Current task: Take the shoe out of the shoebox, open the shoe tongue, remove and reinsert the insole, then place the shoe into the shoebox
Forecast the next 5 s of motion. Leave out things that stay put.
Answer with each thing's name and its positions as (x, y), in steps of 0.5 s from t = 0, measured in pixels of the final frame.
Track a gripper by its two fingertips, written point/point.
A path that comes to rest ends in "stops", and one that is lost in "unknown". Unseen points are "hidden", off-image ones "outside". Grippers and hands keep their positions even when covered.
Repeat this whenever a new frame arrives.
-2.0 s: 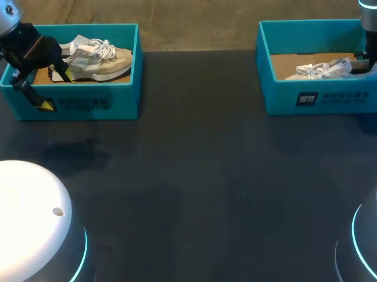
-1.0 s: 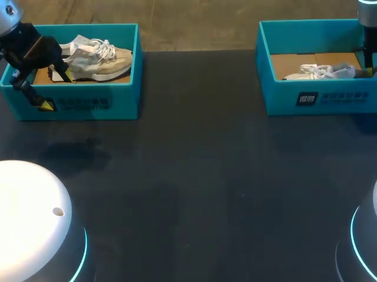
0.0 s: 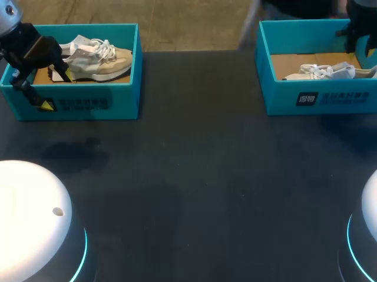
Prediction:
robot's left gripper: (68, 83)/(51, 108) (68, 83)/(52, 108) (65, 68)/(62, 90) (54, 64)/(40, 86) (55, 65)/(37, 87) (35, 55)/(10, 75) (41, 39)/(13, 49) (50, 35)/(22, 43) (50, 35)/(23, 42) (50, 38)/(24, 41) (55, 45)/(31, 46)
robot's right gripper: (352, 58)/(365, 56) (338, 67)/(360, 62) (334, 69)/(367, 61) stops

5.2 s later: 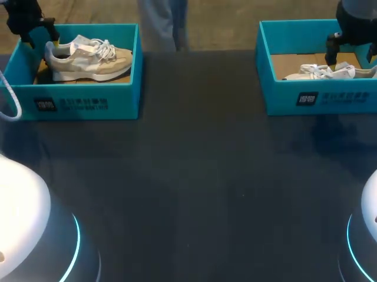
beige and white sneaker: (87, 61) (87, 61) (87, 61) (87, 60) (86, 59) (83, 50) (79, 30) (73, 12) (64, 3) (64, 5) (67, 10)
robot's left gripper: (56, 46)/(35, 47) (56, 49)/(38, 49) (55, 56)/(40, 55) (56, 63)/(42, 62) (51, 64)/(46, 63) (49, 58)/(44, 58) (43, 38)/(38, 38) (31, 16)/(26, 16) (19, 8)/(13, 8) (18, 10)/(13, 9) (19, 18)/(14, 18)

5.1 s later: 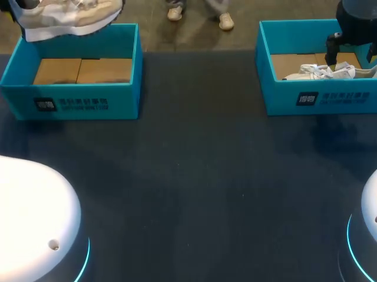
beige and white sneaker: (68, 11) (92, 24) (117, 38) (143, 56) (155, 77) (167, 92) (175, 95) (182, 98) (190, 101) (198, 127) (204, 143)
robot's left gripper: (20, 19)/(14, 19) (36, 32)/(30, 32) (67, 43)/(61, 43) (89, 59)/(83, 58) (98, 82)/(92, 81) (107, 98)/(100, 98) (107, 98)/(100, 98) (117, 107)/(110, 107) (131, 112)/(125, 112) (140, 134)/(134, 134) (155, 155)/(149, 156)

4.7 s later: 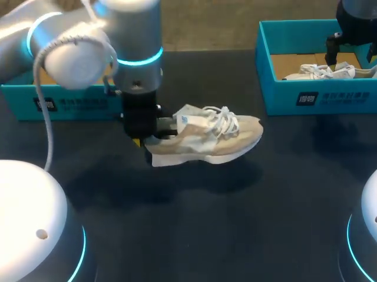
beige and white sneaker: (201, 137) (205, 148) (208, 158) (209, 162) stops
robot's left gripper: (147, 143)/(141, 143) (157, 159)/(151, 160) (158, 164)/(153, 165) (158, 166)/(150, 166) (169, 164)/(144, 165) (173, 146)/(142, 155) (158, 133)/(127, 149) (135, 132)/(110, 155) (128, 131)/(106, 158) (123, 138)/(109, 168) (120, 139)/(118, 168)

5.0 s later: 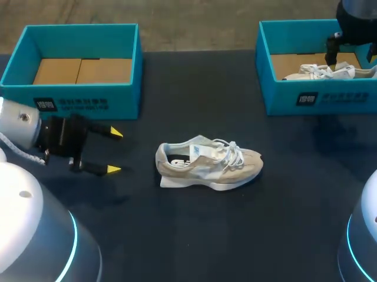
robot's left gripper: (120, 139)/(118, 168) (128, 147)/(131, 175) (136, 151)/(139, 177) (136, 150)/(139, 176) (133, 149)/(137, 175) (144, 155)/(148, 181) (153, 154)/(155, 178) (160, 155)/(160, 179) (166, 157)/(165, 181) (170, 158)/(170, 182) (171, 158)/(172, 182)

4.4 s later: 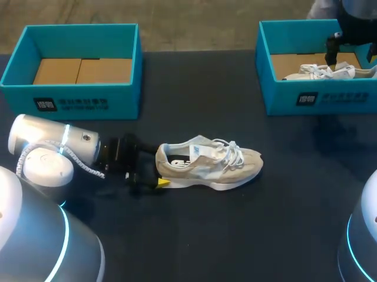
robot's right gripper: (334, 69)/(367, 61) (334, 69)/(367, 61) (334, 69)/(367, 61) (334, 69)/(367, 61) (334, 69)/(367, 61) (312, 63)/(346, 60) (271, 79)/(305, 79) (243, 99)/(277, 102) (236, 101)/(271, 104) (237, 105)/(271, 106) (214, 119)/(247, 121)

